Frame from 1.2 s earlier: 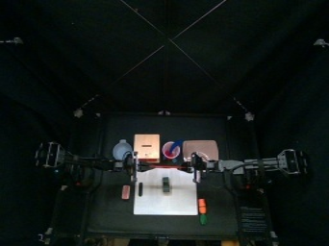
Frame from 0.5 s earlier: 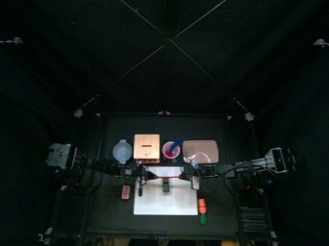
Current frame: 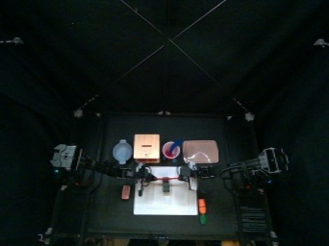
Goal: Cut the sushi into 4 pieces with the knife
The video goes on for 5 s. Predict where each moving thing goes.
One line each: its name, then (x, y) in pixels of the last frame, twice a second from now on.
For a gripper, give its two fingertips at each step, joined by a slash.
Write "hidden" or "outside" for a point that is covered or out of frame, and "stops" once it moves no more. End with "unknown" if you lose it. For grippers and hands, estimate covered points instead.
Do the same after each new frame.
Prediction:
red knife: (167, 179) (167, 180) (167, 181) (167, 177) (168, 179) (168, 183) (168, 184) (168, 186) (168, 186) (170, 183) (171, 189)
sushi piece with green filling: (166, 179) (166, 179) (166, 175) (166, 173) (166, 172) stops
left gripper: (157, 178)/(157, 180) (158, 179)/(158, 181) (158, 180)/(158, 182) (158, 176)/(158, 178) (158, 178)/(158, 180) (158, 182)/(158, 184) (159, 183)/(158, 185) (159, 185)/(158, 187) (159, 185)/(158, 187) (161, 182)/(160, 184) (160, 187)/(160, 189)
right gripper: (177, 177)/(177, 180) (178, 178)/(178, 181) (177, 180)/(177, 182) (178, 175)/(178, 178) (178, 177)/(178, 180) (178, 181)/(178, 183) (178, 182)/(178, 185) (178, 184)/(178, 186) (178, 184)/(178, 186) (181, 182)/(181, 185) (181, 188)/(181, 191)

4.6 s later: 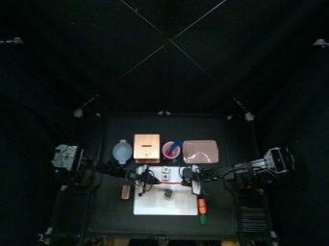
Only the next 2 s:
red knife: (171, 183) (171, 190) (171, 193) stops
left gripper: (161, 182)/(160, 184) (160, 188)/(160, 190) (161, 190)/(160, 192) stops
right gripper: (181, 182)/(181, 185) (180, 190)/(180, 192) (181, 192)/(181, 195) stops

